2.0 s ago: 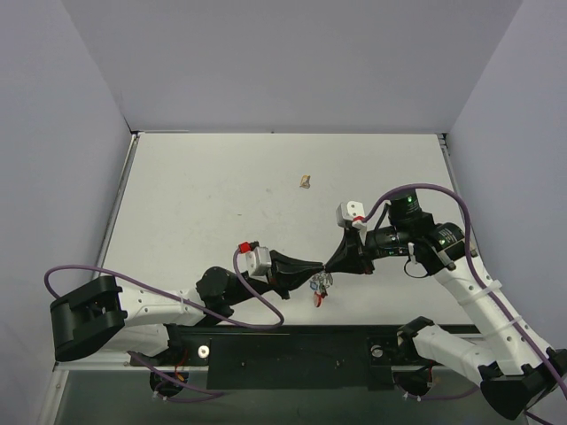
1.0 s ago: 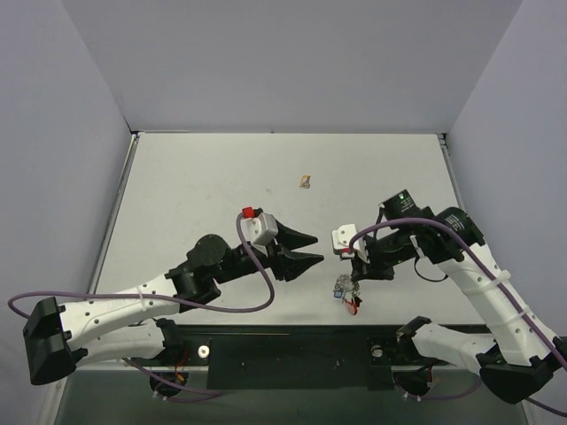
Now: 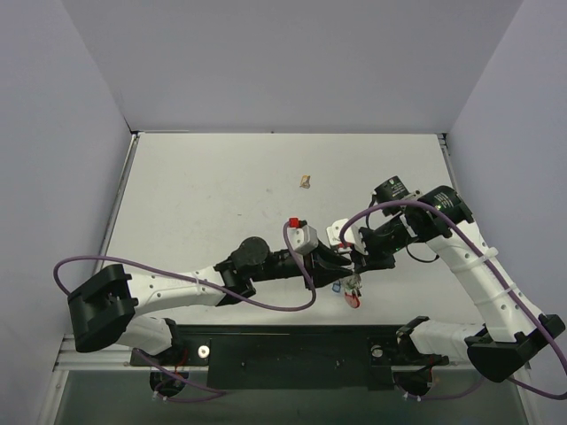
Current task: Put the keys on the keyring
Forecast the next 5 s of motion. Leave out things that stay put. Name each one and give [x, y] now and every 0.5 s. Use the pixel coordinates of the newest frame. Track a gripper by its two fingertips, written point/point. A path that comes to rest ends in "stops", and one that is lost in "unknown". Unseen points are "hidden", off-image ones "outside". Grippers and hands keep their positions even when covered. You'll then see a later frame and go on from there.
keyring bunch with red tag: [350, 290] [348, 292] [349, 291] [349, 291] [343, 289] [330, 285] stops
robot's left gripper: [351, 263]/[353, 271] [351, 265]/[353, 271] [352, 268]/[353, 271] [352, 269]/[352, 269] [343, 268]/[343, 268] [332, 261]/[332, 261] [330, 261]/[330, 261] stops
robot's right gripper: [356, 272]/[355, 269] [355, 273]/[355, 270] [356, 273]/[355, 270] [355, 273]/[354, 270] [355, 280]/[352, 266] [350, 274]/[348, 261] [346, 275]/[342, 260] [343, 274]/[339, 262] [341, 272]/[338, 262] [339, 268]/[337, 263] [336, 266]/[335, 263]

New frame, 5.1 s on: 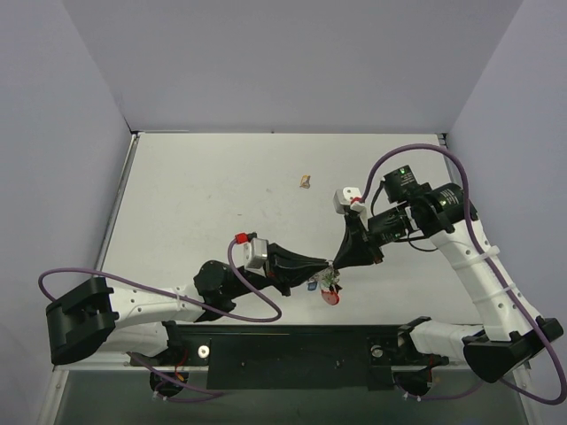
keyring bunch with red tag: [328, 285] [320, 281] [329, 278] [321, 284] [325, 287] [325, 289] [324, 289] [325, 285] [331, 280] [338, 282] [344, 284]
robot's left gripper: [328, 263]/[328, 263] [326, 258]/[326, 258] [326, 257]/[326, 257] [322, 263]/[322, 263] [324, 266]/[324, 266] [325, 266]/[325, 266] [325, 266]/[325, 266] [323, 263]/[323, 263] [308, 244]/[314, 260] [320, 240]/[330, 262] [343, 252]/[346, 267]
robot's right gripper: [334, 267]/[333, 264] [330, 262]/[330, 260] [332, 259]/[332, 252] [341, 275]/[336, 259] [335, 273]/[330, 260] [329, 271]/[327, 264] [327, 270]/[324, 263] [326, 267]/[325, 264] [338, 259]/[338, 256] [351, 264]/[351, 260] [354, 266]/[354, 263]

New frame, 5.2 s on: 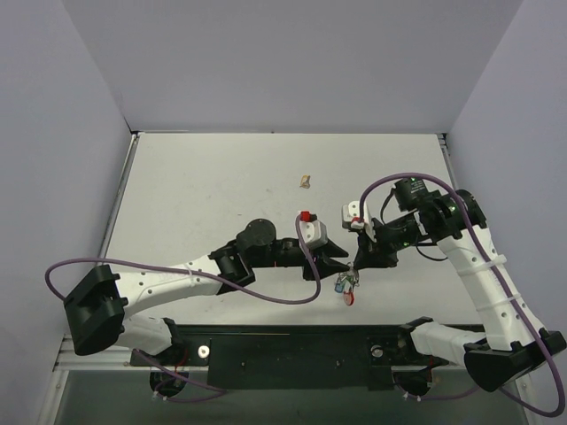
keyring bunch with red tag: [347, 285] [347, 283] [347, 283] [335, 282] [336, 277] [334, 278] [330, 281] [330, 281] [332, 281] [325, 279] [321, 280]
robot's left gripper: [348, 255]/[350, 267] [352, 257]/[353, 263] [353, 262]/[353, 262] [338, 260]/[338, 260] [334, 257]/[334, 257] stops
robot's right gripper: [355, 267]/[354, 264] [355, 267]/[354, 264] [355, 267]/[355, 264] [352, 266]/[352, 250] [348, 270]/[345, 252] [345, 270]/[340, 255] [341, 265]/[339, 259] [341, 264]/[338, 256] [339, 264]/[338, 261] [336, 265]/[335, 263] [333, 263]/[333, 260]

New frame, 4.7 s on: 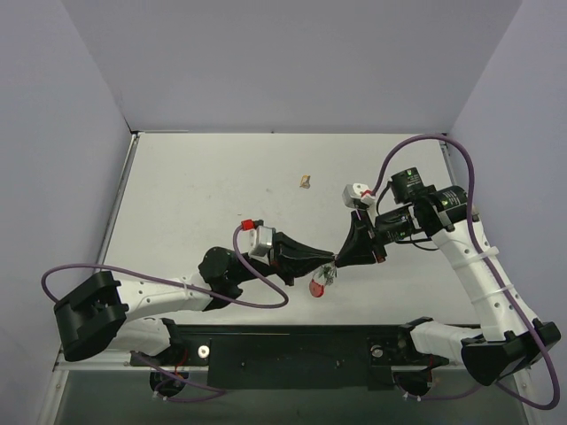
keyring bunch with red tag: [322, 279] [321, 279] [324, 280] [333, 284] [325, 283] [322, 280] [326, 283] [330, 284] [327, 285] stops
robot's left gripper: [334, 257]/[334, 257] [334, 256]/[334, 256] [334, 257]/[334, 257] [338, 266]/[338, 266] [322, 258]/[322, 258] [324, 258]/[324, 258] [326, 260]/[326, 260] stops
robot's right gripper: [335, 265]/[334, 262] [332, 263]/[332, 260] [332, 262]/[331, 259] [331, 257]/[330, 252] [341, 257]/[340, 242] [342, 279]/[336, 257] [336, 271]/[332, 257] [331, 268]/[329, 261] stops

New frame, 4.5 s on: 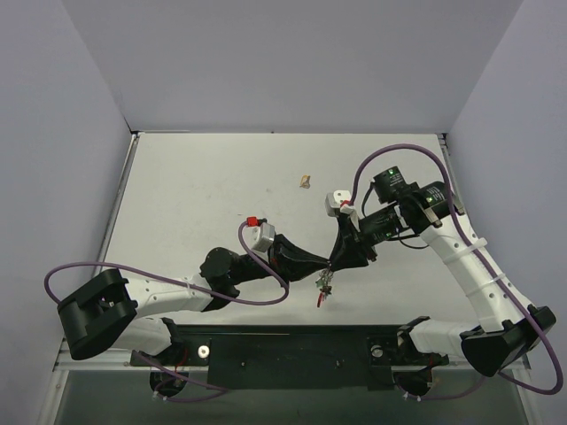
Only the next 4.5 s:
keyring bunch with red tag: [324, 285] [325, 281] [329, 274] [351, 242] [401, 195] [406, 181] [402, 180] stops
robot's left gripper: [329, 262]/[329, 262] [329, 260]/[329, 260] [322, 242]/[324, 254] [272, 215]/[287, 233] [241, 222]/[261, 229] [233, 223]/[253, 229] [231, 230]/[251, 233] [222, 213]/[246, 214] [176, 197]/[199, 191] [174, 201]/[199, 197]
robot's right gripper: [330, 269]/[329, 262] [330, 266]/[330, 263] [333, 261]/[333, 258] [363, 223]/[364, 221] [411, 175]/[414, 174] [415, 162]/[418, 162] [400, 154]/[408, 152] [404, 178]/[424, 175] [416, 206]/[449, 209] [424, 203]/[457, 213]

